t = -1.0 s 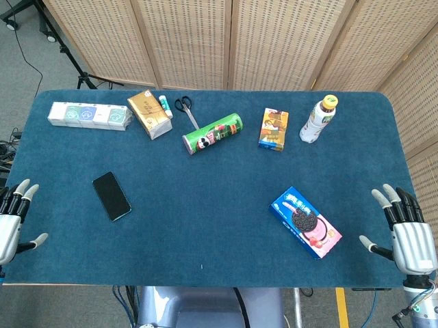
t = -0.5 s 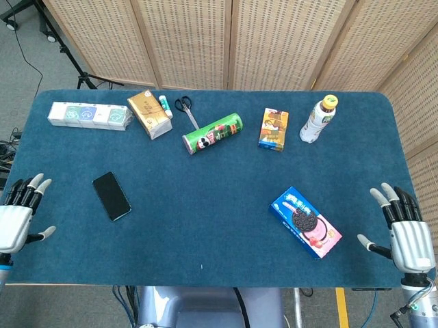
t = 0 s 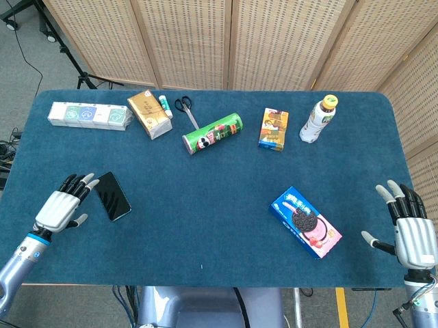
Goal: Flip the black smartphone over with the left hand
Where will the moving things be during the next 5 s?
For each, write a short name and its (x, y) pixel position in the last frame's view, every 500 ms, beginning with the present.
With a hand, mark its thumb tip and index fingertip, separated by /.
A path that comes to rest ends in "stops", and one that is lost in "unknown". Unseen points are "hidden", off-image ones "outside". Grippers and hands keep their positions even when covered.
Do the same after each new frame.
black smartphone with turquoise back: (112, 196) (112, 196) (112, 196) (112, 196) (112, 196) (113, 196) (116, 194) (117, 192) (120, 187) (130, 181) (136, 178)
left robot hand: (86, 215)/(99, 180) (94, 210)/(106, 179) (100, 208)/(114, 179) (102, 205)/(116, 177) (103, 203)/(117, 175) (105, 202)/(119, 176) (107, 201)/(119, 182) (108, 198)/(116, 186) (113, 191)/(121, 182) (128, 183)/(139, 167) (126, 185)/(137, 149)

